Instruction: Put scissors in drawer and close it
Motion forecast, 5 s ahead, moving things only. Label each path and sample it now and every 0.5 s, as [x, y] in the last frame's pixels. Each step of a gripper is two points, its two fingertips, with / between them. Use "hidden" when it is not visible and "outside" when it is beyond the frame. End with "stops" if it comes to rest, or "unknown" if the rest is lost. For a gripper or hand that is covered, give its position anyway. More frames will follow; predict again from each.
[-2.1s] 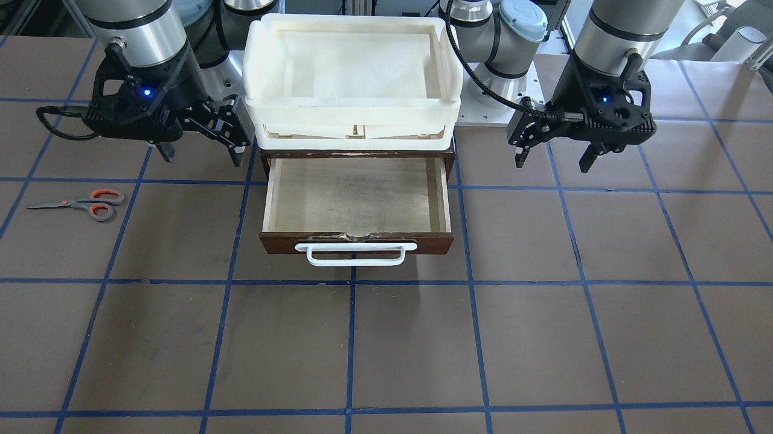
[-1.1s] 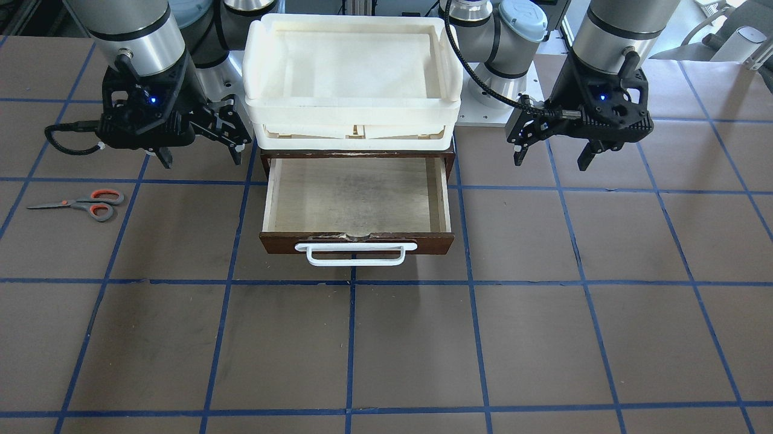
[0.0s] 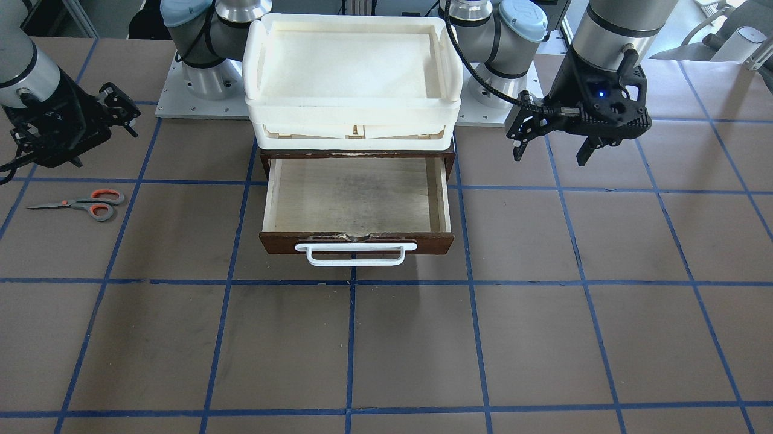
robot's right gripper: [156, 128]/[113, 153] [125, 119]/[95, 152] [112, 122]/[91, 156] [111, 138]/[95, 170] [115, 149]/[101, 180] [117, 154]/[106, 185] [119, 155]/[109, 185] [121, 161]/[114, 182] [118, 167]/[115, 176] [116, 166]/[113, 177] [118, 154]/[108, 184]

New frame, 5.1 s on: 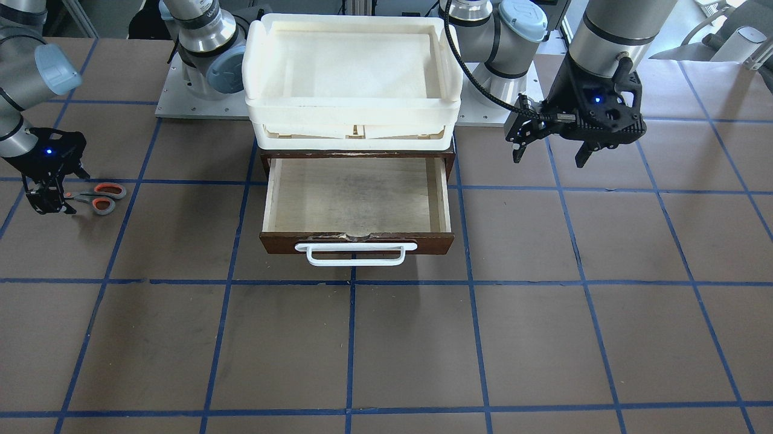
orange and grey scissors: [82, 198] [80, 198] [77, 198] [75, 198] [57, 197] [98, 194] [146, 191] [194, 188] [260, 193] [328, 198] [367, 203]
robot's right gripper: [118, 154]/[108, 184] [118, 162]/[113, 180] [118, 165]/[114, 177] [108, 167]/[105, 178] [89, 171]/[86, 182] [69, 174]/[66, 187] [111, 179]/[109, 194] [208, 176]/[207, 191] [295, 174]/[295, 188] [361, 185]/[361, 199] [373, 189]/[373, 202]

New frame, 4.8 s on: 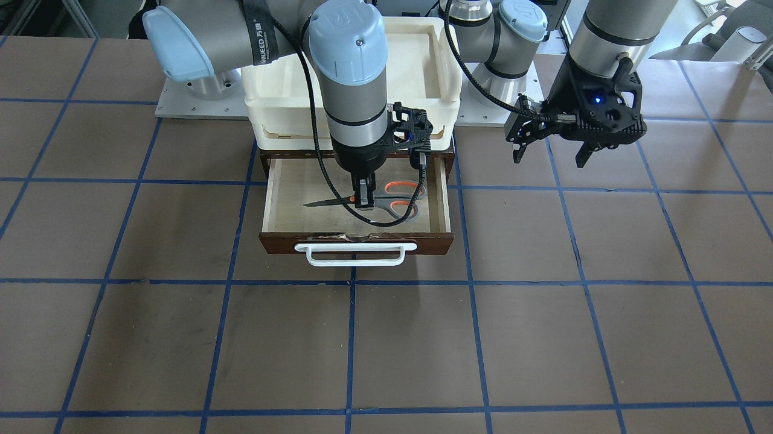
orange and grey scissors: [367, 201] [367, 205] [367, 209] [367, 213] [366, 217] stops
robot's left gripper: [579, 156]/[521, 154] [579, 156]/[521, 154] [579, 157]/[522, 154] [588, 158]/[530, 155] [593, 157]/[535, 155] [590, 157]/[532, 155] [590, 156]/[532, 154] [590, 158]/[532, 156] [594, 167]/[536, 164] [588, 183]/[530, 180] [547, 221]/[490, 221]
robot's right gripper: [372, 188]/[372, 201] [373, 189]/[372, 203] [371, 191]/[370, 205] [371, 193]/[370, 206] [369, 184]/[368, 213] [369, 175]/[367, 217] [367, 164]/[358, 207] [337, 154]/[310, 194] [260, 142]/[215, 178] [241, 130]/[188, 157] [241, 134]/[183, 151]

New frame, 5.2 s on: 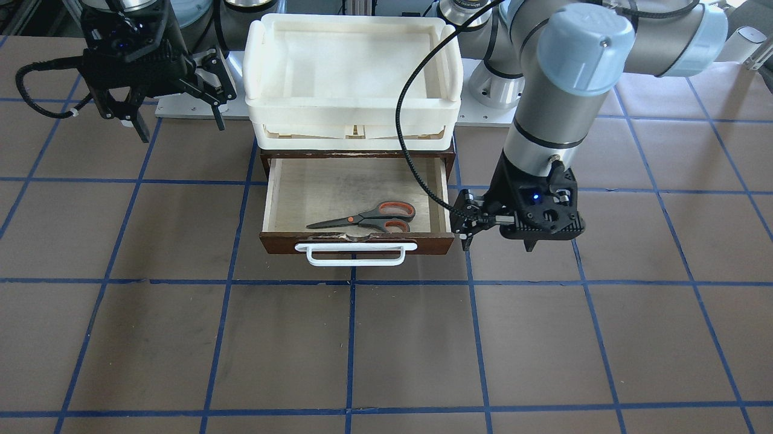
orange and grey scissors: [366, 219] [366, 219] [366, 219] [366, 219] [366, 219] [366, 217] [366, 213] [366, 209] [366, 203] [366, 196] [366, 194]
wooden drawer with white handle: [356, 209] [356, 209] [356, 209] [356, 209] [356, 209] [357, 206] [357, 202] [357, 198] [358, 193] [359, 187] [359, 186]
robot's left gripper: [525, 237]/[470, 237] [467, 267]/[417, 266] [435, 281]/[389, 280] [429, 269]/[384, 269] [429, 260]/[384, 262] [428, 253]/[383, 257] [430, 246]/[384, 250] [431, 234]/[386, 240] [433, 224]/[388, 230] [433, 216]/[389, 224] [430, 222]/[387, 233]
robot's right gripper: [235, 138]/[175, 148] [232, 141]/[173, 139] [240, 143]/[183, 136] stops

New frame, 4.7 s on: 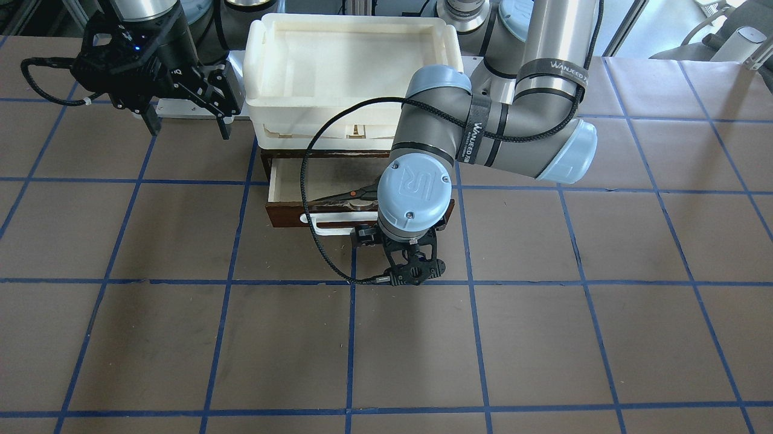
wooden drawer with white handle: [359, 186] [359, 186] [359, 186] [359, 184] [359, 180] [359, 175] [359, 171] [358, 167] [358, 164] stops
robot's left gripper: [432, 214]/[389, 223] [428, 226]/[385, 237] [427, 216]/[384, 227] [427, 208]/[385, 221] [429, 196]/[387, 211] [429, 189]/[387, 204] [429, 180]/[389, 196] [430, 173]/[391, 190] [430, 167]/[391, 186] [430, 163]/[392, 182] [430, 159]/[392, 178]

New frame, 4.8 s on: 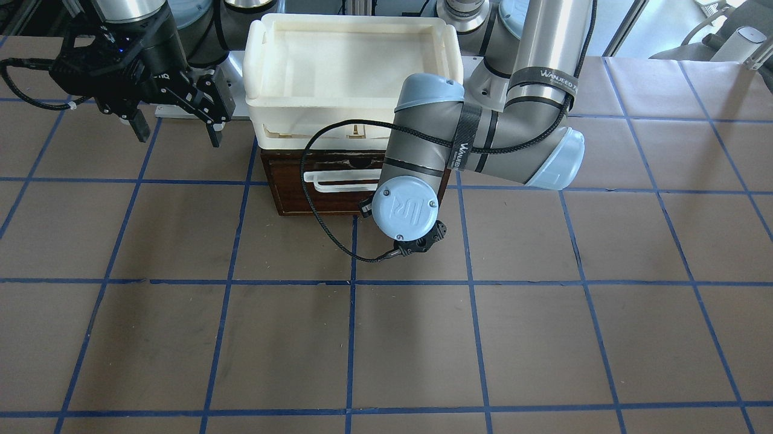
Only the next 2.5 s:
robot's left gripper: [430, 160]/[392, 180] [430, 159]/[392, 178] [440, 191]/[399, 210] [503, 239]/[449, 243] [582, 234]/[519, 234] [600, 208]/[536, 206]

